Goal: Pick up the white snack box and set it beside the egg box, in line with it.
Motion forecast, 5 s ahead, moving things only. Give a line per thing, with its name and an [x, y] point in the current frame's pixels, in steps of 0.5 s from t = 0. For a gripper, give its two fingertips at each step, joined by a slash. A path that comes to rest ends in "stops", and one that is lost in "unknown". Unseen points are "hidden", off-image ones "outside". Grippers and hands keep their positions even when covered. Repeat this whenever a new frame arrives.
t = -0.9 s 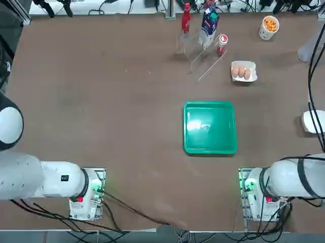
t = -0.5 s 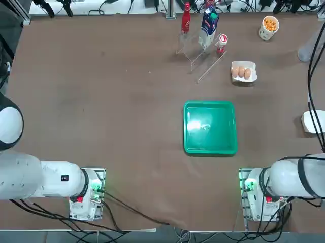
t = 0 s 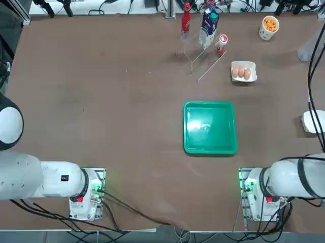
right gripper: [277, 15]/[296, 14] [293, 35]/[313, 35] [310, 63]/[321, 64] [316, 88]/[324, 90] [311, 111]/[324, 113] [306, 122]/[322, 125] [303, 122]/[317, 125] [300, 123]/[313, 125] [300, 124]/[309, 125] [301, 125]/[307, 125] [305, 125]/[310, 125]

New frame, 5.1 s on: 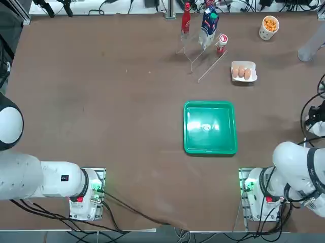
white snack box: [319, 125] [323, 96] [291, 61] [280, 68] [279, 71] [279, 72] stops
right gripper: [306, 125]/[311, 125] [310, 93]/[315, 92] [280, 61]/[285, 59] [270, 67]/[275, 65] [269, 70]/[273, 68] [267, 73]/[272, 71] [267, 62]/[277, 62] [270, 32]/[285, 34] [275, 10]/[291, 10] [275, 13]/[294, 12] [279, 24]/[298, 22]

